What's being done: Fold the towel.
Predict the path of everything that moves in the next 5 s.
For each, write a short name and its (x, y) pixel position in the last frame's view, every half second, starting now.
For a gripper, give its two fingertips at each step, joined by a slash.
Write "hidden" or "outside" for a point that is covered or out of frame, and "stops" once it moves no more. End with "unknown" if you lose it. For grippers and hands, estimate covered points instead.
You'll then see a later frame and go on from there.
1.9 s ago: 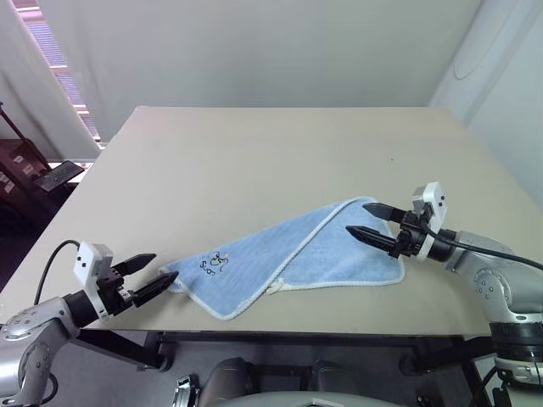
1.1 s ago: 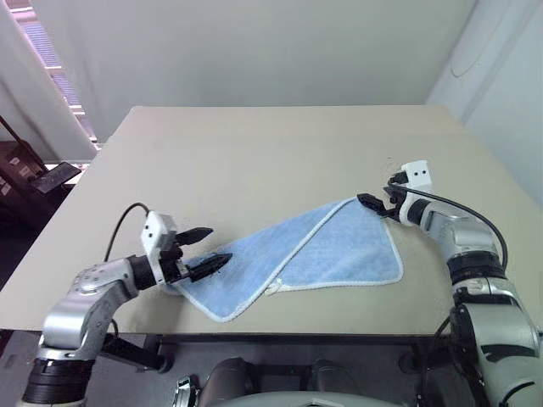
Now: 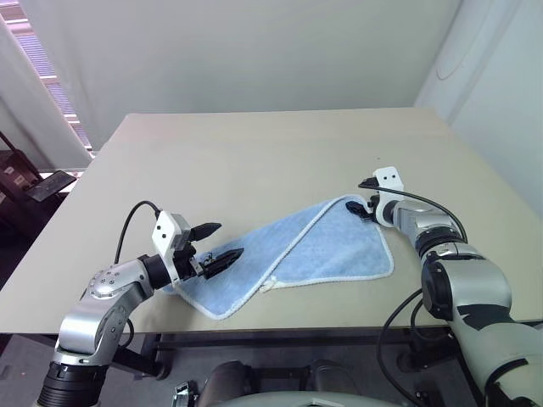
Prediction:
light blue towel: (285, 256) (285, 254) (289, 238) (291, 206) (292, 184) (291, 185) (295, 184) (304, 178) (308, 171) (298, 160) (296, 136)
left gripper: (221, 225)/(243, 249) (218, 224)/(240, 248) (223, 240)/(241, 270) (240, 255)/(255, 290) (250, 254)/(265, 287) (258, 253)/(273, 279) (259, 266)/(267, 278) (250, 268)/(252, 271) (223, 230)/(223, 234) (190, 149)/(189, 152) (192, 110)/(191, 114)
right gripper: (354, 201)/(345, 203) (350, 193)/(347, 198) (347, 157)/(346, 159) (346, 93)/(344, 96) (344, 55)/(343, 58) (343, 56)/(342, 59) (354, 57)/(352, 59) (362, 60)/(361, 62) (377, 72)/(376, 74) (400, 93)/(398, 95) (402, 89)/(400, 92)

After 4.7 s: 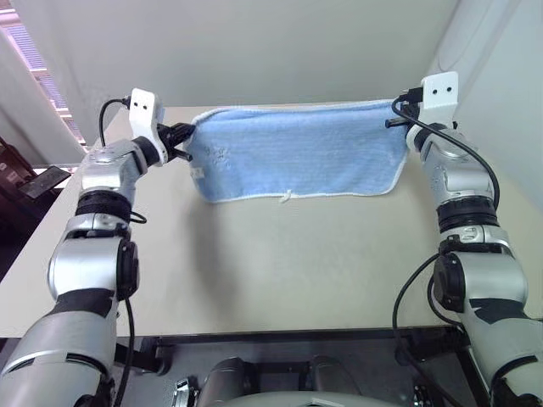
light blue towel: (296, 152) (295, 125) (294, 181) (286, 220) (277, 259) (284, 251) (288, 247) (286, 248) stops
left gripper: (195, 125)/(194, 129) (189, 100)/(188, 103) (171, 173)/(170, 176) (163, 226)/(162, 229) (155, 279)/(155, 282) (170, 249)/(170, 252) (177, 234)/(180, 238) (176, 231)/(185, 237) (172, 227)/(187, 235) (176, 212)/(191, 225) (211, 235)/(224, 254)
right gripper: (402, 102)/(400, 104) (402, 81)/(400, 83) (400, 148)/(398, 150) (400, 203)/(398, 206) (400, 258)/(398, 262) (393, 231)/(391, 234) (387, 219)/(380, 223) (379, 221)/(365, 228) (384, 216)/(361, 223) (395, 210)/(393, 212) (414, 288)/(409, 270)

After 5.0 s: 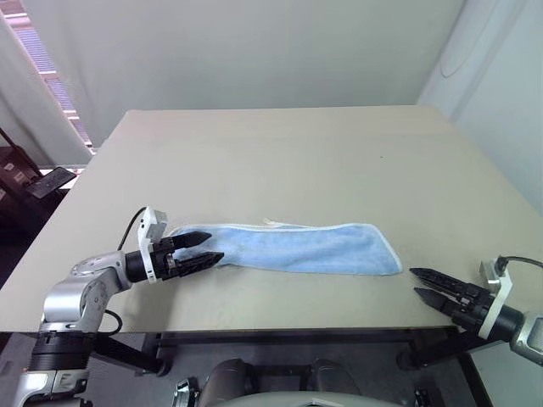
light blue towel: (283, 248) (273, 248) (262, 248) (279, 249) (315, 252) (300, 250) (283, 250) (278, 252) stops
left gripper: (211, 235)/(224, 254) (217, 236)/(230, 255) (215, 234)/(229, 253) (211, 235)/(227, 253) (207, 240)/(222, 257) (203, 240)/(219, 258) (202, 242)/(218, 260) (201, 242)/(217, 259) (220, 240)/(233, 254) (267, 251)/(274, 259) (303, 259)/(305, 261)
right gripper: (414, 288)/(409, 270) (388, 270)/(381, 247) (374, 262)/(365, 245) (388, 257)/(384, 251) (429, 257)/(426, 253) (384, 240)/(381, 237) (326, 249)/(323, 246) (298, 263)/(295, 261) (307, 246)/(298, 253) (314, 246)/(309, 248) (319, 246)/(316, 243)

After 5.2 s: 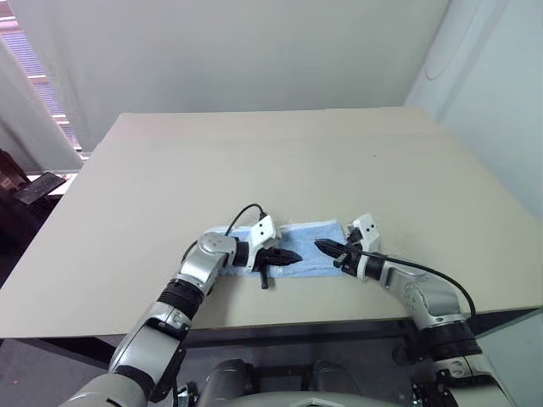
light blue towel: (271, 251) (271, 251) (274, 252) (274, 251) (281, 248) (282, 247) (275, 245) (287, 238) (302, 241) (309, 245) (312, 244)
left gripper: (301, 257)/(303, 259) (236, 226)/(249, 245) (199, 265)/(197, 269) (199, 269)/(194, 278) (211, 250)/(201, 270) (225, 251)/(218, 262) (215, 247)/(211, 252) (245, 219)/(244, 222) (299, 235)/(299, 238) (329, 254)/(328, 256) (312, 237)/(324, 253)
right gripper: (316, 244)/(314, 242) (313, 222)/(310, 226) (306, 215)/(303, 220) (321, 211)/(309, 226) (331, 206)/(314, 220) (337, 202)/(318, 214) (343, 206)/(323, 219) (358, 216)/(340, 234) (384, 222)/(361, 237) (396, 224)/(368, 237) (384, 212)/(362, 223)

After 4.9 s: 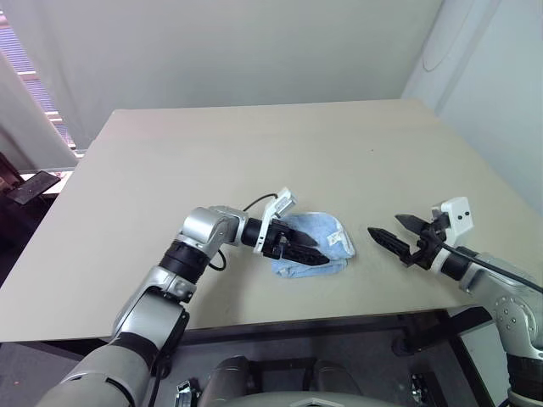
light blue towel: (311, 244) (313, 245) (311, 248) (308, 246) (306, 246) (307, 246) (292, 244) (281, 244) (278, 243) (316, 184) (411, 182)
left gripper: (317, 244)/(329, 260) (293, 209)/(301, 222) (296, 236)/(301, 243) (290, 232)/(297, 244) (271, 216)/(284, 245) (255, 221)/(267, 253) (250, 223)/(263, 256) (249, 225)/(262, 256) (247, 224)/(262, 255) (246, 216)/(261, 246) (255, 208)/(271, 236)
right gripper: (395, 215)/(367, 228) (343, 198)/(339, 203) (313, 240)/(311, 242) (315, 237)/(313, 238) (331, 230)/(327, 227) (355, 254)/(346, 244) (335, 249)/(325, 241) (299, 246)/(292, 243) (290, 245)/(286, 243) (327, 189)/(323, 186) (414, 186)/(412, 182)

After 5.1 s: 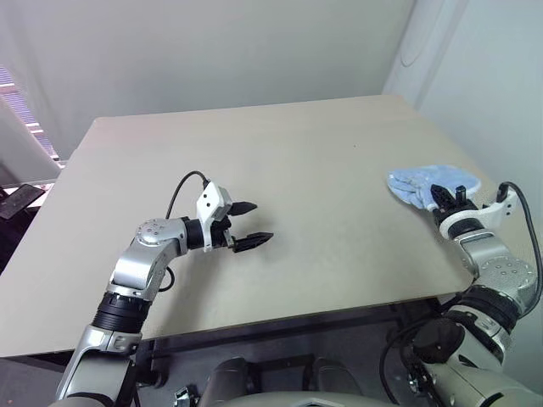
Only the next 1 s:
light blue towel: (433, 186) (434, 198) (436, 209)
right gripper: (434, 189)/(432, 185) (437, 213)/(436, 198) (441, 237)/(440, 210)

